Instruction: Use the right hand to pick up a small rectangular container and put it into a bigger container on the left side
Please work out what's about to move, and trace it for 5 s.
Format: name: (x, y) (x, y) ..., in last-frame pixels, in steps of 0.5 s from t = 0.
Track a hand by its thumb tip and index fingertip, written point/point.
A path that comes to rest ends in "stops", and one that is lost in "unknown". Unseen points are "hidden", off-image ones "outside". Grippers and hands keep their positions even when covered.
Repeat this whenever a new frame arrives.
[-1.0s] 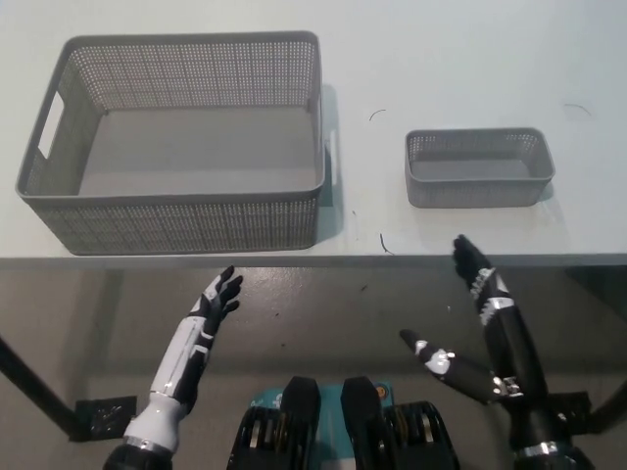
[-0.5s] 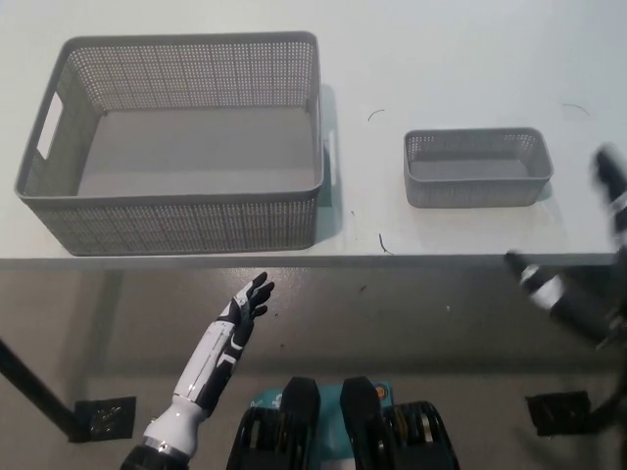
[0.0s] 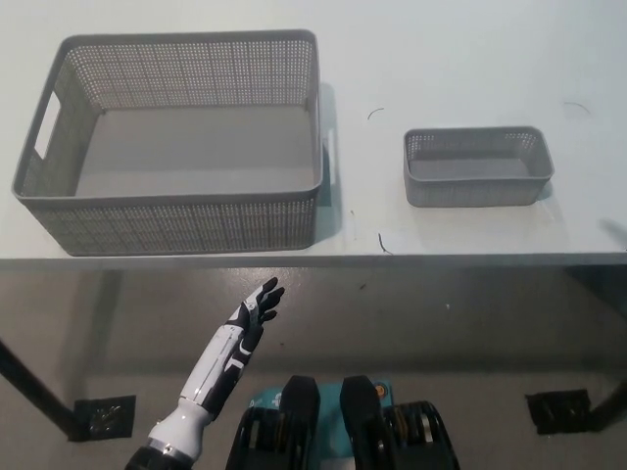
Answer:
small gray rectangular basket: (479, 166) (479, 166) (479, 166) (479, 166) (479, 166) (479, 166) (479, 166) (479, 168) (476, 158) (482, 106) (511, 2)
left robot hand: (260, 326)/(276, 278) (260, 329)/(275, 281) (259, 331)/(274, 284) (258, 335)/(273, 286) (258, 342)/(274, 290) (257, 341)/(272, 288) (258, 341)/(272, 287) (259, 342)/(273, 288) (259, 350)/(273, 297) stops
right robot hand: outside outside (509, 77)/(507, 0) (486, 109)/(451, 35) (477, 152)/(441, 83) (486, 182)/(453, 113) (485, 200)/(457, 126) (481, 203)/(463, 129) (465, 193)/(472, 120) (464, 138)/(481, 73) (485, 23)/(500, 0)

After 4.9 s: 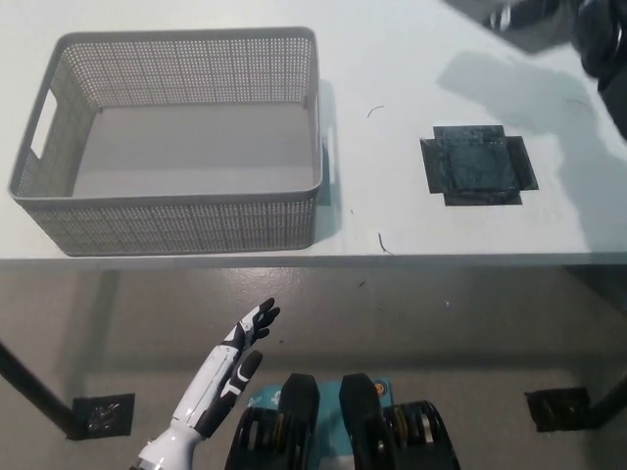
small gray rectangular basket: (511, 2) hidden (178, 33) (192, 66) (215, 130) (224, 161) stops
left robot hand: (259, 352)/(273, 299) (262, 352)/(277, 299) (268, 362)/(284, 308) (276, 365)/(291, 311) (282, 364)/(298, 310) (284, 365)/(301, 312) (284, 367)/(301, 314) (282, 366)/(298, 314) (274, 366)/(290, 316) (259, 355)/(273, 306) (246, 343)/(260, 294)
right robot hand: (485, 23)/(500, 0) outside (174, 69)/(168, 0) (189, 105)/(181, 20) (207, 141)/(196, 43) outside outside (437, 184)/(445, 63) (422, 428)/(416, 295) (391, 415)/(403, 295) (367, 386)/(391, 278)

